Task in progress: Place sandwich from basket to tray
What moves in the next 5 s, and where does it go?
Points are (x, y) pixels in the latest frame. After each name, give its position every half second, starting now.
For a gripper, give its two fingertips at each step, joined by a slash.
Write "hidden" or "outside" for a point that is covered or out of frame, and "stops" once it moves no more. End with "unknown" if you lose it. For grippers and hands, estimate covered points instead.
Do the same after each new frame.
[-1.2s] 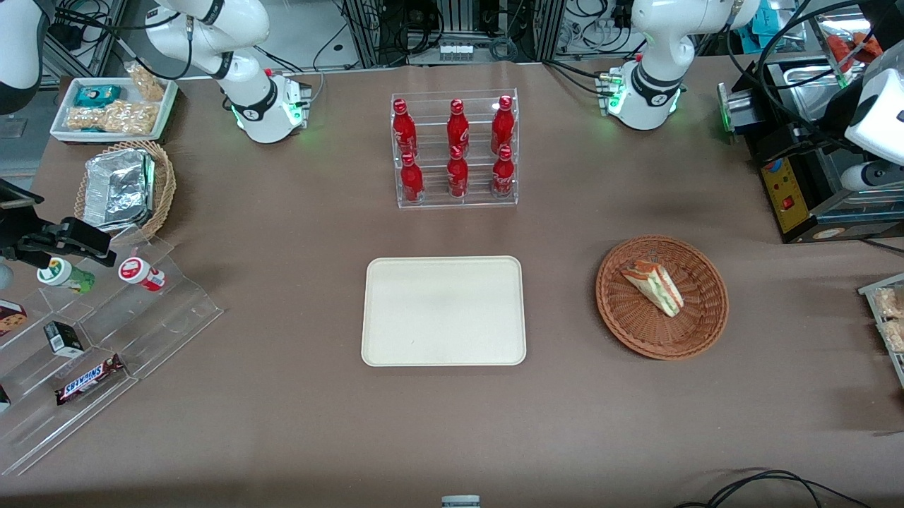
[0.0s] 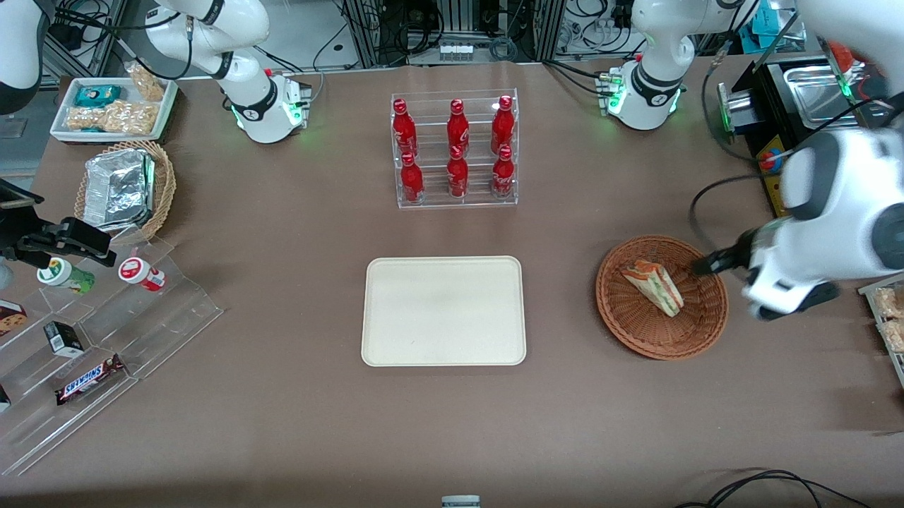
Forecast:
wrapped triangular sandwich: (654, 288) (654, 288) (654, 288) (654, 289) (654, 290) (571, 294) (484, 301) (455, 311) (442, 303) (438, 296) (438, 296)
gripper: (695, 263)/(739, 248) (651, 299)/(680, 274) (643, 290)/(669, 264) (642, 288)/(656, 273) (651, 288)/(655, 283) (556, 257)/(563, 254) (468, 272)/(475, 271) (447, 284)/(453, 284) (433, 281)/(447, 281) (430, 288)/(470, 282) (549, 245)/(598, 231)

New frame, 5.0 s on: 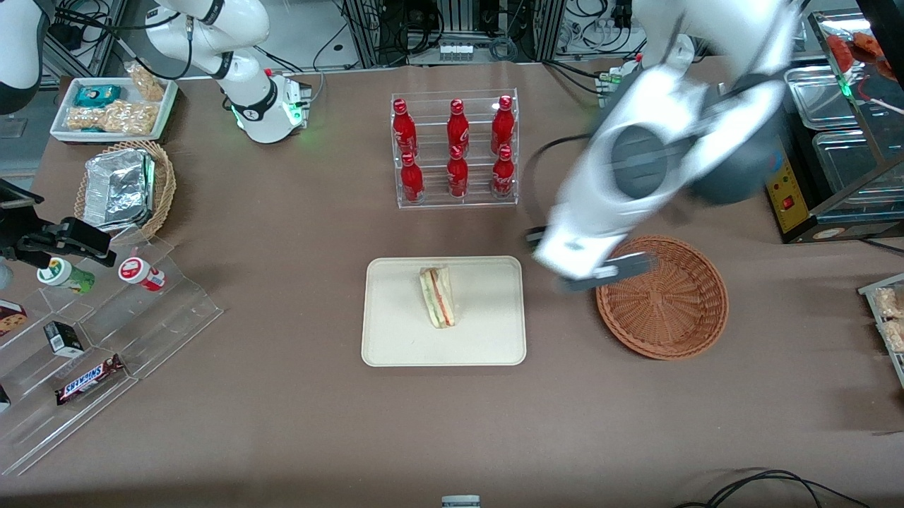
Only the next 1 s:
gripper: (539, 248)/(588, 234) (733, 186)/(788, 166) (751, 174)/(808, 153)

